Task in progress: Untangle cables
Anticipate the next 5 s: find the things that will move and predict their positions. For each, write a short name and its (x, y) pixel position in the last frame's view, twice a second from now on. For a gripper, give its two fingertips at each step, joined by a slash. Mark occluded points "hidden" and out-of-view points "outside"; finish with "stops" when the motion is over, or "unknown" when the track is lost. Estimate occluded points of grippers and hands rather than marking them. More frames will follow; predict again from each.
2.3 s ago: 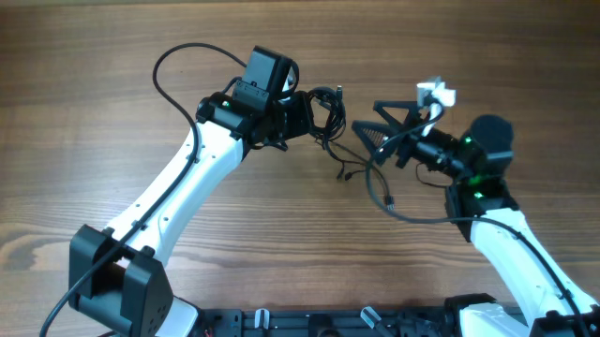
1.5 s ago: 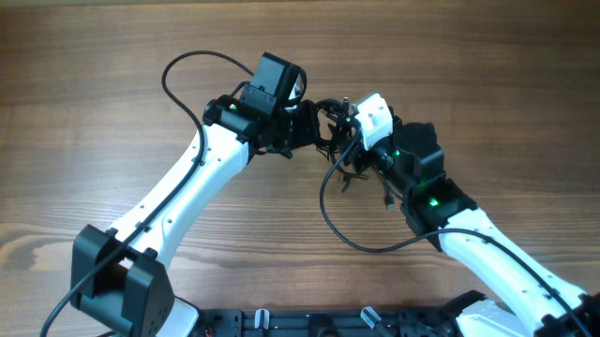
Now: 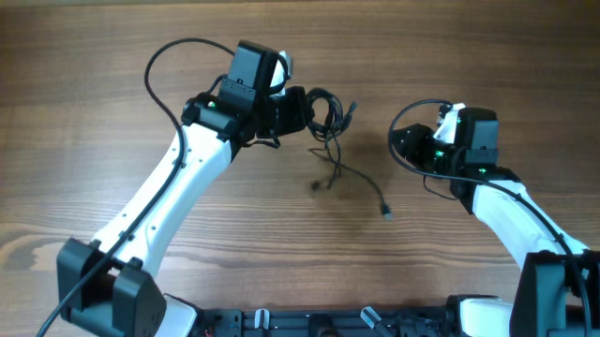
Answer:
black cable with thick plugs: (326, 122) (329, 103) (328, 98) (335, 105) (345, 118) (348, 132) (345, 131) (342, 129) (341, 128) (344, 129) (311, 111)
long black USB cable: (339, 146) (340, 136) (338, 133) (338, 140) (344, 151) (348, 159) (348, 160) (347, 161) (347, 161) (351, 162) (333, 147)
short thin black cable: (329, 133) (333, 114) (329, 110) (334, 119) (343, 133) (346, 145) (346, 142) (347, 139) (344, 139) (347, 140) (319, 121)
robot's left gripper: (312, 113)/(313, 113) (319, 95)/(319, 95) (315, 91)/(316, 91) (300, 89)/(301, 89) (346, 115)/(347, 115) (361, 130)/(361, 130) (337, 118)/(337, 118) (326, 127)/(326, 127) (325, 127)/(325, 127) (333, 134)/(333, 134) (282, 108)/(282, 108)
robot's right gripper: (391, 134)/(403, 144) (348, 132)/(359, 123) (320, 127)/(327, 122) (342, 128)/(342, 128) (347, 117)/(347, 117) (340, 116)/(341, 116) (386, 114)/(396, 108) (385, 122)/(393, 105) (365, 142)/(364, 131) (338, 119)/(339, 120) (397, 107)/(397, 107)

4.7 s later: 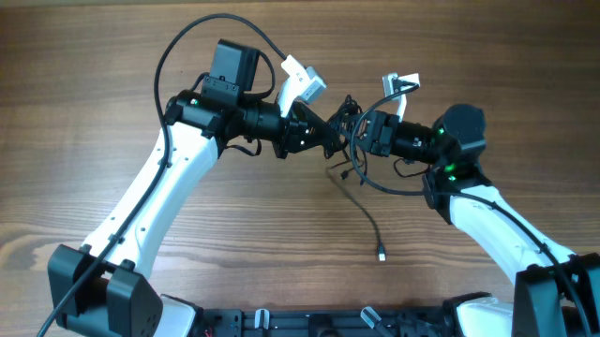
black cable with thick plugs: (345, 129) (292, 104) (266, 111) (294, 151) (293, 154) (293, 154) (293, 154) (294, 153) (285, 153) (272, 151) (272, 146)
long black USB cable: (352, 163) (321, 142) (307, 145) (339, 169) (341, 170) (341, 170) (341, 170) (341, 170) (335, 171) (322, 171) (317, 168)
short thin black cable: (349, 140) (301, 112) (274, 111) (305, 140) (307, 142) (307, 142) (307, 142) (307, 142) (299, 142) (286, 141) (285, 139)
robot's left gripper: (336, 136)/(336, 136) (254, 101)/(255, 101) (261, 103)/(262, 103) (271, 116)/(314, 113) (268, 113)/(313, 110) (272, 118)/(306, 114) (273, 146)/(289, 142) (285, 159)/(289, 158) (278, 154)/(278, 154) (273, 133)/(274, 133) (274, 129)/(274, 129)
robot's right gripper: (332, 121)/(332, 121) (440, 101)/(440, 101) (454, 101)/(454, 102) (453, 103)/(452, 106) (398, 120)/(400, 129) (360, 137)/(381, 153) (364, 135)/(387, 155) (364, 137)/(387, 159) (343, 138)/(365, 153) (297, 152)/(331, 143) (276, 151)/(298, 139)

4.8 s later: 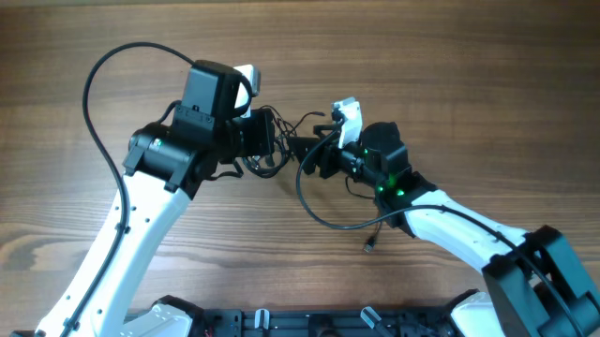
black cable with thick plugs: (272, 146) (272, 146) (202, 133) (222, 145) (242, 157) (242, 145) (257, 112) (225, 113) (208, 128) (227, 132) (246, 135)
long black USB cable: (317, 168) (317, 168) (264, 142) (268, 161) (272, 180) (277, 182) (322, 183) (365, 170) (374, 161) (371, 160) (369, 159)
short thin black cable: (285, 139) (285, 140) (286, 146) (272, 164) (258, 182) (249, 180) (304, 156) (363, 134) (373, 129) (366, 129) (359, 129)
robot's left gripper: (272, 128)/(272, 128) (278, 131)/(278, 131) (94, 109)/(95, 109) (110, 88)/(110, 88) (252, 53)/(252, 53) (247, 34)/(247, 34) (206, 23)/(206, 23) (13, 51)/(13, 51) outside (75, 55)/(75, 55) (179, 95)/(213, 71)
robot's right gripper: (290, 139)/(315, 129) (293, 142)/(293, 142) (389, 151)/(390, 151) (375, 141)/(406, 163) (293, 147)/(322, 134) (235, 145)/(266, 140) (281, 150)/(301, 151) (399, 121)/(430, 133) (434, 128)/(469, 152) (390, 114)/(425, 133) (374, 119)/(411, 135)

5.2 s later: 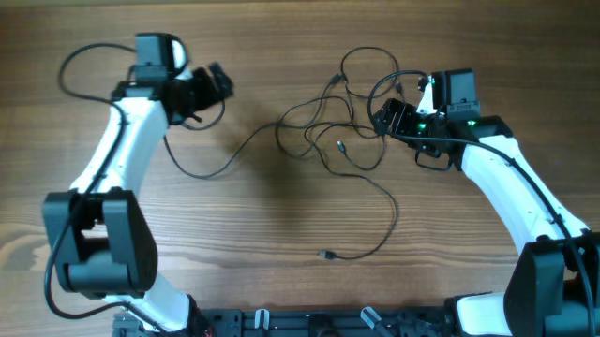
black cable with thick plugs: (253, 137) (253, 137) (253, 137) (247, 122) (197, 110) (96, 101) (52, 84) (62, 87) stops
long black USB cable: (367, 159) (367, 159) (367, 159) (367, 159) (382, 170) (405, 174) (405, 174) (401, 172) (399, 168) stops
short thin black cable: (356, 129) (356, 129) (356, 129) (354, 129) (384, 122) (427, 137) (427, 137) (424, 133) stops
robot's left gripper: (201, 104)/(237, 87) (229, 125)/(260, 131) (246, 145)/(258, 149) (244, 129)/(244, 129) (184, 75)/(184, 75) (6, 8)/(6, 8) outside (38, 73)/(53, 56) (14, 58)/(32, 14) (172, 50)/(201, 9) (329, 113)/(355, 110)
robot's right gripper: (374, 119)/(411, 135) (374, 124)/(411, 141) (348, 122)/(385, 133) (290, 133)/(319, 144) (379, 148)/(380, 149) (391, 144)/(422, 160) (383, 138)/(417, 156) (363, 137)/(397, 151) (360, 136)/(396, 150) (423, 128)/(465, 155) (467, 136)/(505, 173)

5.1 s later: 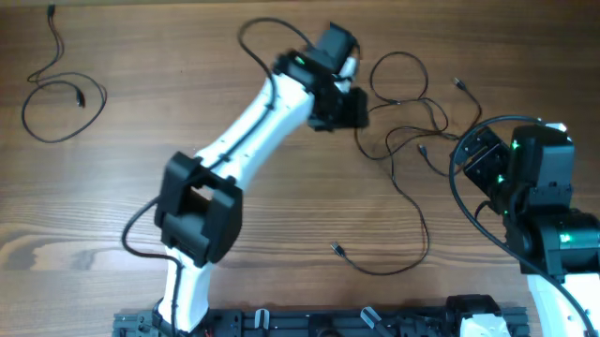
long black USB cable: (398, 167) (398, 167) (392, 160) (347, 120) (261, 72) (157, 55) (170, 48) (166, 68) (157, 77) stops
robot's left gripper: (347, 126)/(372, 126) (384, 149)/(400, 149) (390, 148)/(390, 148) (320, 70)/(320, 70) outside outside (148, 16)/(148, 16) (100, 31)/(139, 4) (202, 21)/(248, 6) (316, 83)/(356, 92) (392, 123)/(415, 158)
robot's right gripper: (468, 138)/(506, 174) (466, 150)/(505, 186) (461, 150)/(499, 187) (415, 150)/(450, 182) (375, 142)/(409, 167) (363, 137)/(397, 158) (362, 130)/(396, 152) (377, 123)/(412, 145) (428, 119)/(469, 144) (460, 133)/(492, 173) (481, 147)/(511, 191)

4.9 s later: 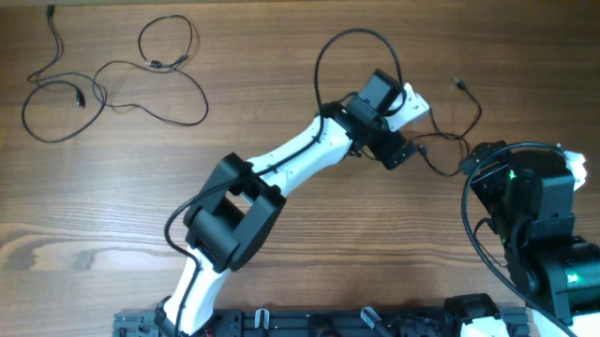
short thin black cable: (422, 131) (422, 131) (367, 109) (166, 110) (45, 170) (47, 187) (56, 173) (44, 191) (39, 197) stops
robot's left gripper: (387, 118)/(411, 152) (396, 136)/(405, 151) (349, 77)/(349, 77) (62, 46)/(62, 46) outside outside (11, 172)/(6, 129) outside outside outside/(32, 115) (2, 242)/(14, 197)
robot's right gripper: (481, 146)/(510, 190) (480, 154)/(511, 198) (480, 152)/(511, 196) (469, 146)/(501, 189) (459, 141)/(491, 182) (460, 128)/(491, 169) (451, 123)/(481, 163) (449, 123)/(480, 163) (449, 124)/(480, 163) (448, 122)/(481, 160) (443, 125)/(483, 157)

